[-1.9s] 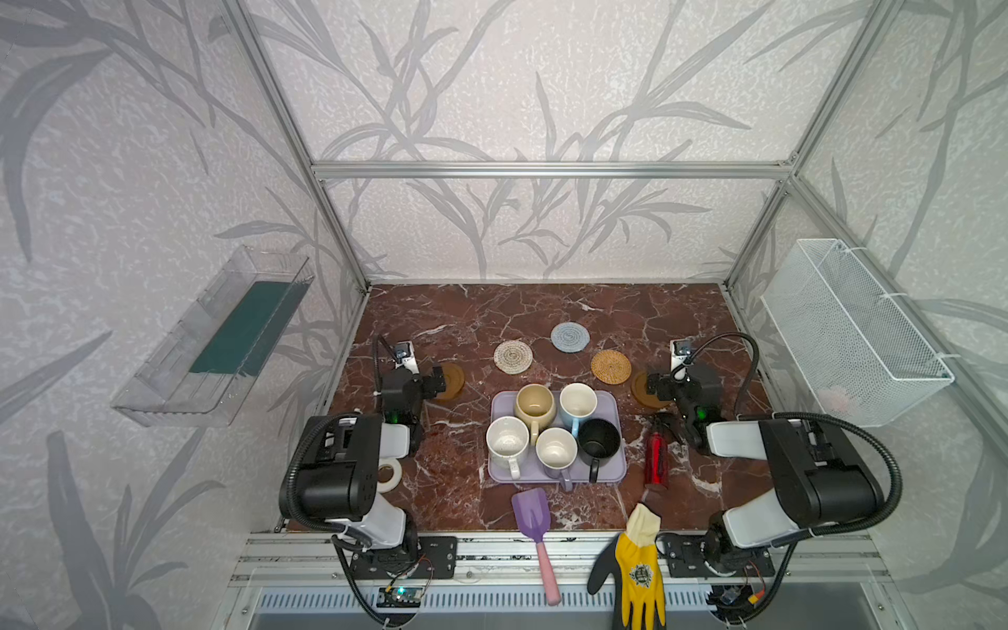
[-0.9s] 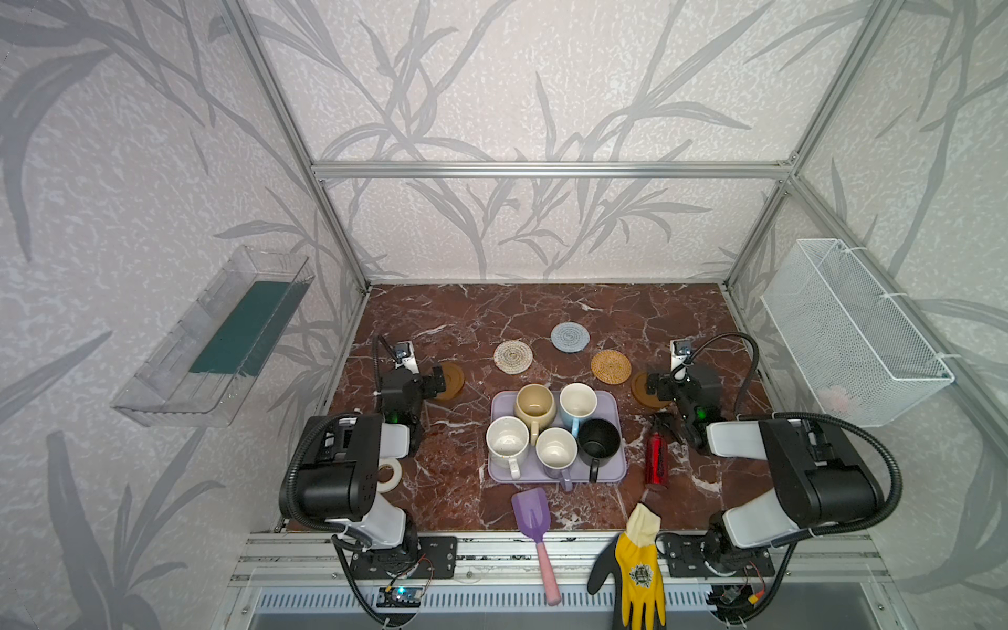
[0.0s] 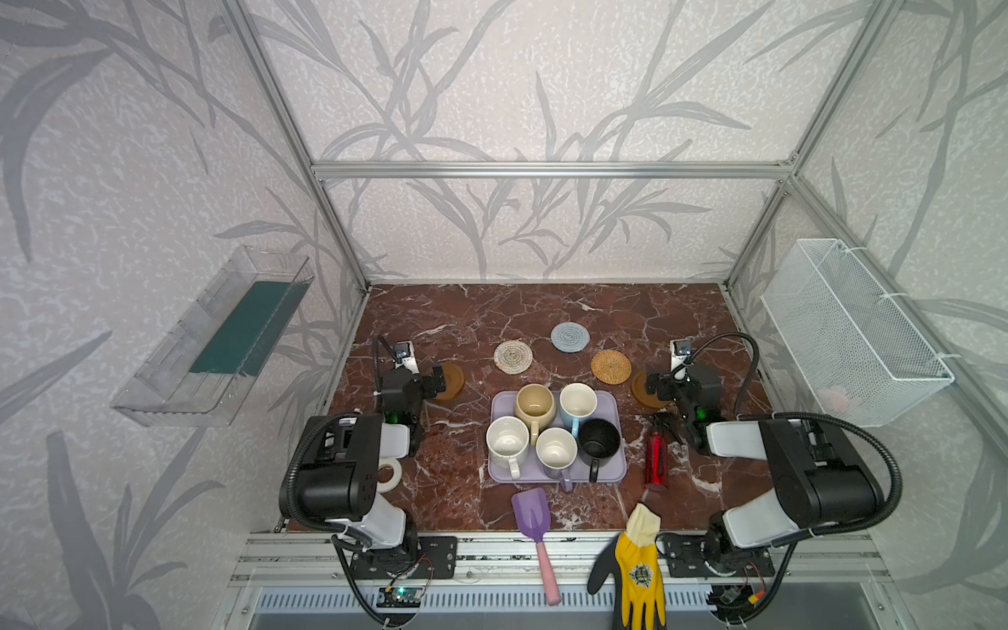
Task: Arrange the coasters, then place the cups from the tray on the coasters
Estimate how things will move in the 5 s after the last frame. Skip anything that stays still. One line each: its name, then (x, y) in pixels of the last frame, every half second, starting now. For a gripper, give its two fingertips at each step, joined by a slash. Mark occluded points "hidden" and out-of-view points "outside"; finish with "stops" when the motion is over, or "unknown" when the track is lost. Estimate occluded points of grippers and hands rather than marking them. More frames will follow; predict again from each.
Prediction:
brown wooden coaster: (443, 380) (443, 380) (443, 380) (443, 380) (443, 380) (443, 380) (445, 380) (456, 374) (463, 372) stops
robot's left gripper: (397, 367)/(435, 362) (395, 364)/(434, 359) (381, 344)/(423, 336) (403, 346)/(435, 325) (438, 376)/(468, 362) (446, 384)/(470, 374) (452, 378)/(470, 371) (465, 370)/(480, 365) (469, 371)/(485, 366) (468, 365)/(487, 359) (469, 363)/(489, 357)
robot's right gripper: (649, 366)/(688, 363) (651, 362)/(690, 359) (658, 349)/(700, 347) (654, 345)/(690, 349) (611, 367)/(646, 367) (609, 366)/(641, 366) (610, 366)/(641, 367) (604, 369)/(633, 369) (597, 374)/(625, 374) stops

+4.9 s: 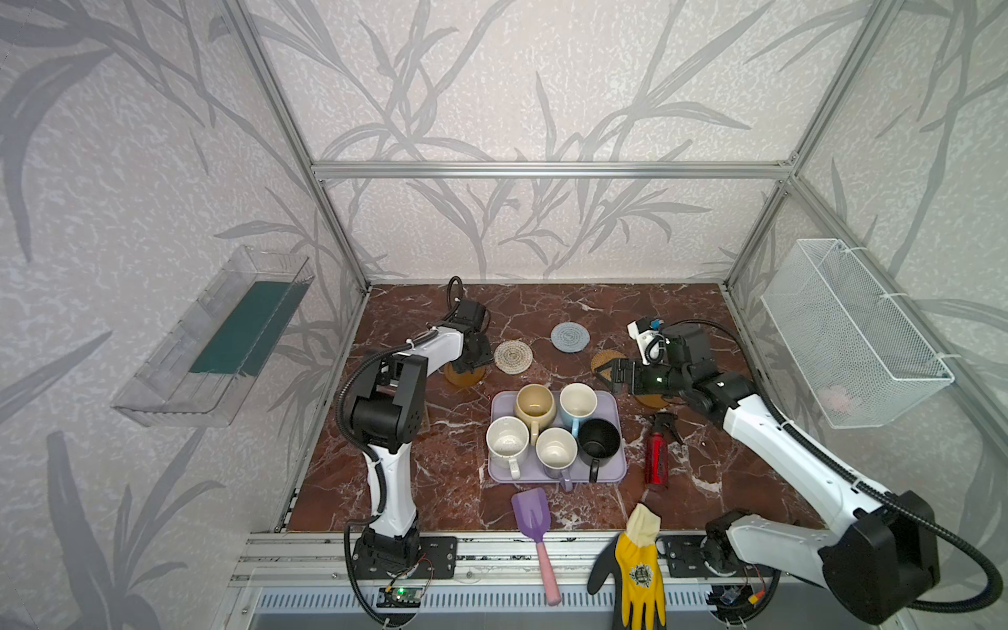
blue-grey coaster: (570, 337) (570, 337) (570, 337) (570, 337) (570, 337) (570, 337) (570, 337) (570, 337) (569, 342) (568, 349) (569, 358)
robot's left gripper: (469, 364)/(488, 358) (466, 359)/(490, 351) (498, 341)/(517, 339) (499, 354)/(518, 354) (498, 356)/(517, 356) (492, 334)/(524, 331) (500, 343)/(534, 333) (509, 345)/(540, 330) stops
robot's right gripper: (594, 373)/(623, 373) (594, 369)/(625, 369) (587, 346)/(619, 344) (597, 343)/(628, 342) (591, 334)/(623, 332) (585, 341)/(615, 339) (575, 332)/(603, 329) (571, 332)/(595, 329) (568, 337)/(589, 332) (563, 344)/(580, 337) (568, 360)/(585, 352)

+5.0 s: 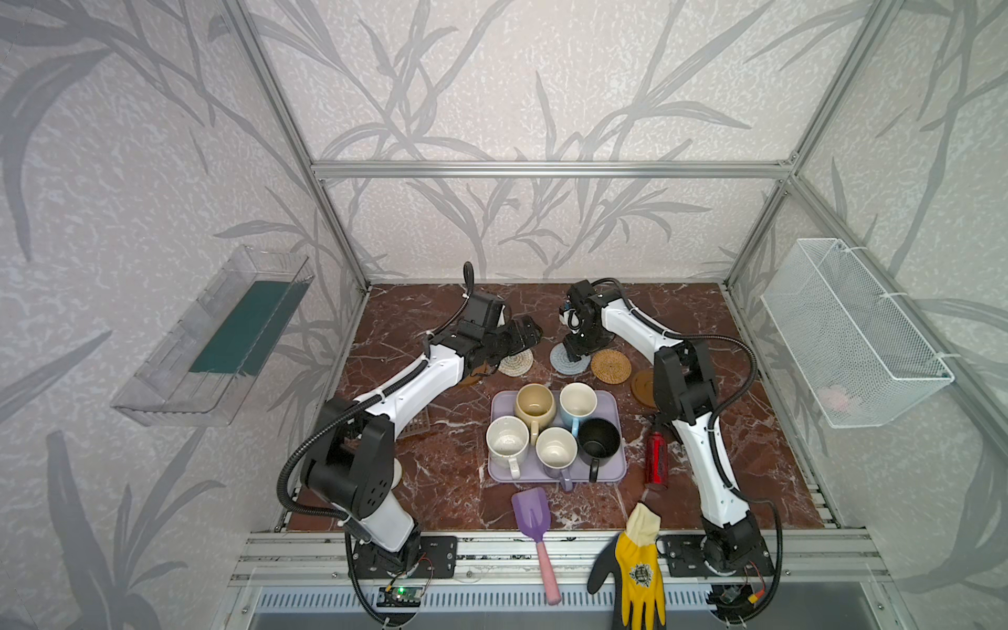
robot's left gripper: (513, 348)/(543, 332) (515, 349)/(546, 334) (515, 343)/(546, 328) (535, 347)/(568, 337) (555, 356)/(591, 351) (562, 354)/(598, 348) (562, 353)/(598, 346) (567, 352)/(601, 343) (561, 339)/(595, 330) (561, 363)/(595, 359) (561, 365)/(598, 364)
robot's right gripper: (568, 360)/(585, 352) (565, 360)/(583, 352) (561, 347)/(588, 337) (585, 343)/(621, 334) (606, 359)/(631, 358) (601, 369)/(617, 368) (603, 365)/(616, 364) (603, 360)/(616, 359) (607, 329)/(642, 327) (626, 379)/(664, 380) (630, 386)/(660, 385)

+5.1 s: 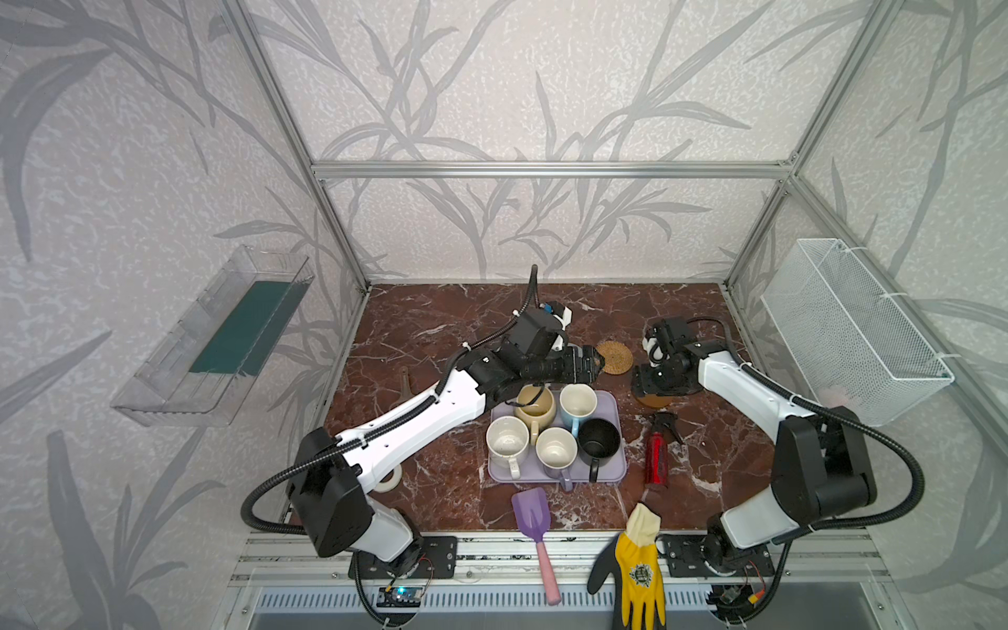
brown wooden coaster: (652, 387) (652, 387) (653, 388) (655, 388) (658, 379) (660, 368) (659, 364) (658, 364) (658, 364) (658, 364) hidden
robot's left gripper: (566, 362)/(604, 362) (576, 365)/(614, 367) (580, 365)/(617, 367) (579, 366)/(616, 368) (573, 365)/(611, 368) (571, 366)/(609, 369) (568, 367)/(606, 370) (565, 367)/(602, 369) (543, 365)/(582, 366) (524, 401)/(553, 404) (530, 421)/(548, 425)
robot's right gripper: (632, 389)/(659, 388) (630, 391)/(653, 390) (634, 395)/(651, 393) (634, 391)/(649, 390) (638, 379)/(652, 378) (639, 366)/(652, 365) (635, 363)/(651, 362) (637, 356)/(656, 355) (638, 352)/(678, 351) (621, 385)/(658, 385) (601, 390)/(635, 388)

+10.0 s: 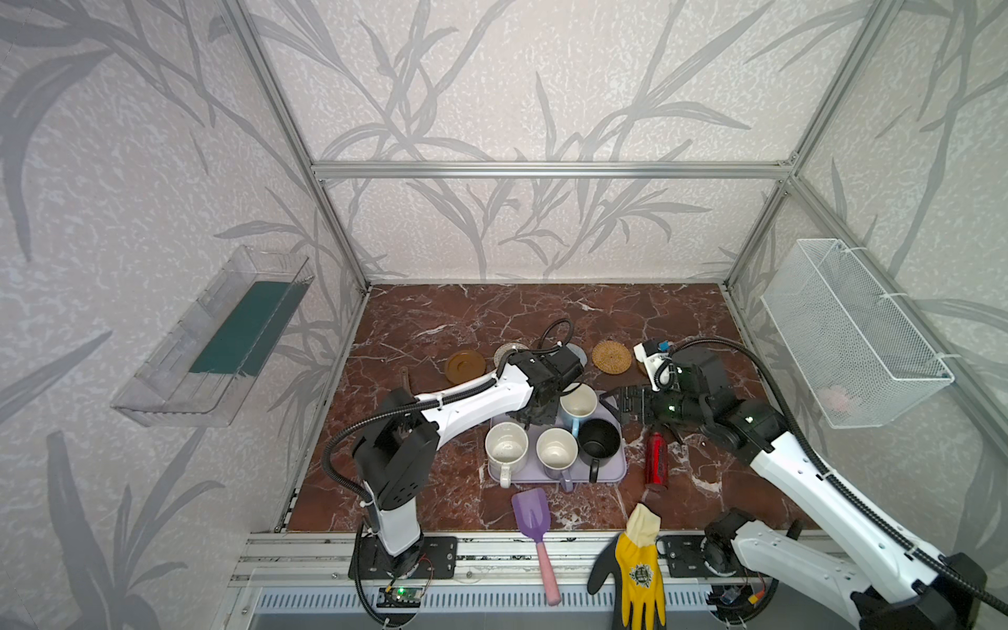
robot's left gripper: (528, 414)/(535, 415) (525, 405)/(532, 407) (512, 387)/(519, 387) (479, 372)/(486, 372) (463, 368)/(470, 368) (457, 366)/(464, 365) (460, 369)/(466, 368) (460, 368)/(466, 368) (456, 374)/(471, 373) (448, 378)/(474, 376) (440, 378)/(478, 374)
robot's right gripper: (600, 399)/(632, 395) (600, 399)/(631, 395) (580, 395)/(609, 389) (532, 384)/(561, 375) (511, 371)/(541, 365) (507, 371)/(538, 365) (507, 371)/(538, 365) (509, 376)/(540, 370) (511, 380)/(543, 374) stops

